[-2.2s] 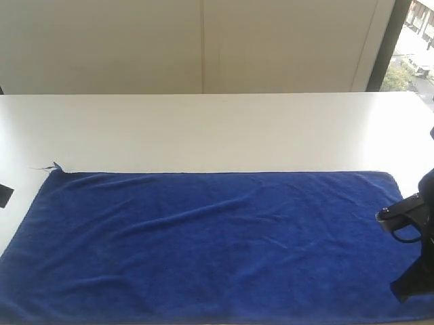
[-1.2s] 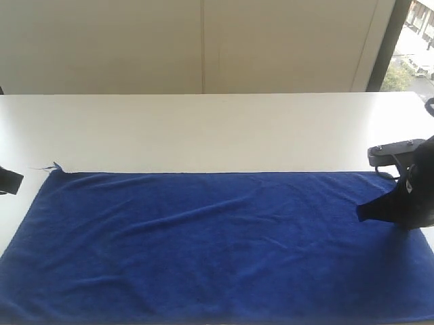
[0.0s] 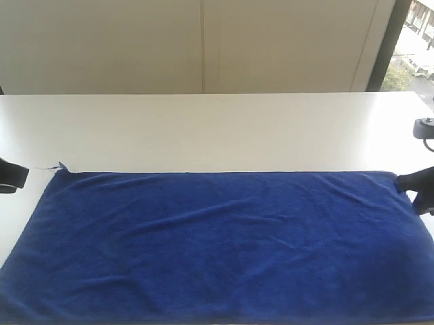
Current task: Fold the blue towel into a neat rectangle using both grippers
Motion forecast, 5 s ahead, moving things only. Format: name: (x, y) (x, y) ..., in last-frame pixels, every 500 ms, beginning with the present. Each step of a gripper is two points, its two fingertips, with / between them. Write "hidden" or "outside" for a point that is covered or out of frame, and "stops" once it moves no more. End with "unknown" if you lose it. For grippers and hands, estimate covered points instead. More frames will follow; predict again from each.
blue towel: (222, 249) (222, 249) (222, 249) (225, 249) (210, 249) (167, 248) (141, 249) (134, 249) (134, 249) (160, 243) (196, 234)
robot's left gripper: (9, 183)/(11, 183) (10, 182)/(13, 182) (15, 181)/(18, 181) stops
robot's right gripper: (413, 212)/(428, 212) (410, 232)/(433, 232) (419, 235)/(422, 235) (433, 234)/outside (384, 200)/(385, 200) (202, 157)/(203, 156) (88, 168)/(90, 167) (62, 179)/(93, 171) (195, 198)/(212, 185) (215, 208)/(228, 197) (264, 208)/(277, 198)

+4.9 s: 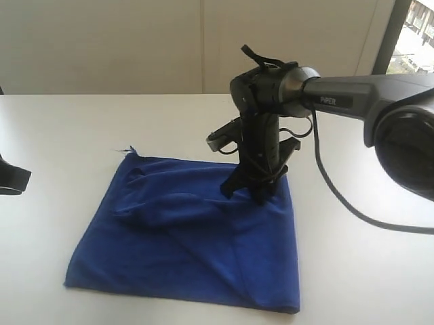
blue towel: (195, 234) (201, 232) (205, 230) (205, 230) (205, 230) (202, 234) (194, 245) stops
robot's left gripper: (15, 184)/(18, 184) (16, 184)/(19, 184) (56, 191)/(58, 192) (102, 133)/(104, 134) (99, 144)/(101, 145) (103, 142)/(105, 143) (101, 152)/(103, 153) (119, 177)/(129, 182) (124, 181)/(134, 187) (130, 184)/(137, 188) (132, 188)/(135, 189)
robot's right gripper: (260, 209)/(272, 199) (260, 173)/(272, 162) (264, 116)/(281, 106) (223, 217)/(227, 214) (141, 236)/(141, 236) (145, 256)/(145, 256) (138, 253)/(138, 252) (214, 189)/(218, 186) (210, 202)/(219, 194) stops

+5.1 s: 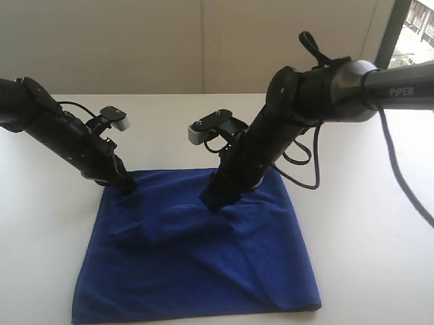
blue towel: (194, 245) (194, 245) (194, 245) (194, 244) (192, 243) (188, 244) (186, 246) stops
robot's left gripper: (133, 188)/(134, 189) (133, 188)/(134, 189) (132, 177)/(134, 178) (132, 163)/(133, 164) (130, 145)/(131, 146) (118, 149)/(119, 150) (115, 156)/(117, 158) (112, 154)/(114, 155) (100, 159)/(111, 169) (76, 121)/(100, 139) (110, 149)/(112, 150)
robot's right gripper: (207, 210)/(222, 198) (183, 222)/(192, 216) (183, 227)/(183, 227) (142, 269)/(142, 269) (107, 304)/(107, 303) (100, 303)/(100, 303) (92, 311)/(93, 311) outside outside/(93, 317) (154, 237)/(168, 212) (225, 184)/(226, 184)

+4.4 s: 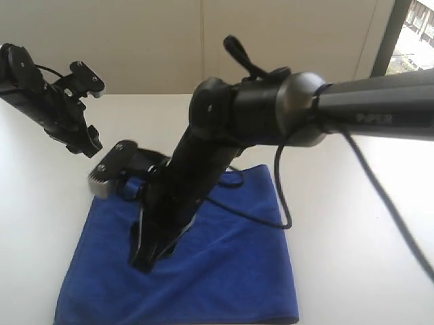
blue towel: (183, 249) (185, 248) (187, 247) (245, 219) (263, 217) (258, 220) (247, 235) (237, 250) (233, 258) (256, 241) (277, 232)
robot's left gripper: (80, 130)/(102, 149) (95, 149)/(96, 149) (144, 153)/(145, 154) (98, 158)/(100, 159) (24, 216)/(27, 218) (5, 212)/(7, 214) (5, 212)/(7, 214) (7, 227)/(9, 229) (6, 231)/(8, 233) (6, 232)/(8, 235) (17, 254)/(19, 255)
robot's right gripper: (130, 269)/(144, 240) (215, 182)/(218, 179) (242, 194)/(242, 194) (306, 184)/(306, 184) (332, 191)/(332, 191) (318, 262)/(318, 262) outside (176, 206)/(176, 206) (231, 204)/(231, 204) (273, 181)/(273, 181) (291, 161)/(291, 161)

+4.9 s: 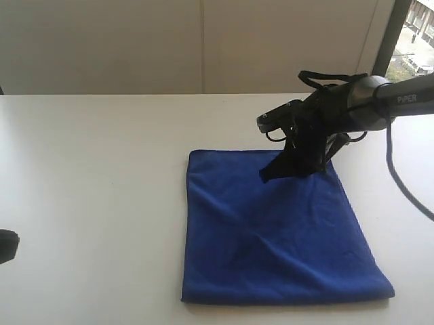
robot's left gripper: (8, 240)/(10, 242) (146, 215)/(148, 216) (207, 237)/(209, 239) (206, 254)/(208, 256) (207, 260)/(209, 261) (207, 260)/(209, 262) (207, 261)/(209, 262) (207, 261)/(209, 262) (207, 261)/(209, 262) (207, 261)/(209, 263) (195, 259)/(197, 260)
robot's right gripper: (295, 173)/(295, 173) (323, 153)/(323, 153) (314, 148)/(327, 144) (313, 145)/(325, 141) (312, 150)/(324, 146) (311, 154)/(324, 150) (310, 157)/(325, 153) (317, 147)/(318, 147) (327, 142)/(327, 142) (316, 131)/(342, 125) (320, 125)/(347, 119)

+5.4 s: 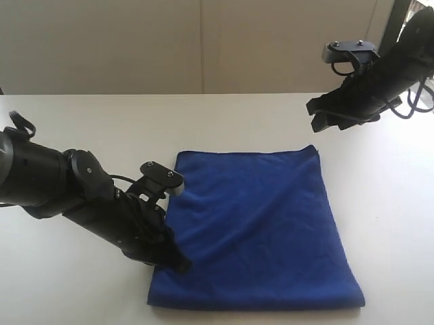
blue towel: (253, 234) (242, 239) (231, 243) (227, 245) (227, 245) (227, 245) (227, 245) (227, 245) (227, 244) (230, 246) (240, 252)
robot's left gripper: (173, 260)/(175, 261) (148, 268)/(150, 269) (149, 251)/(151, 252) (136, 245)/(162, 263) (133, 249)/(164, 270) (146, 214)/(159, 222) (175, 188)/(176, 189) (186, 197)/(187, 198) (180, 191)/(182, 192) (175, 188)/(177, 189) (174, 160)/(176, 161)
robot's right gripper: (311, 128)/(336, 126) (304, 142)/(326, 140) (287, 177)/(309, 174) (268, 191)/(291, 185) (275, 230)/(276, 230) (275, 248)/(275, 248) (268, 256)/(268, 256) (282, 290)/(282, 290) (287, 296)/(287, 296) (292, 303)/(292, 303) (298, 267)/(298, 267)

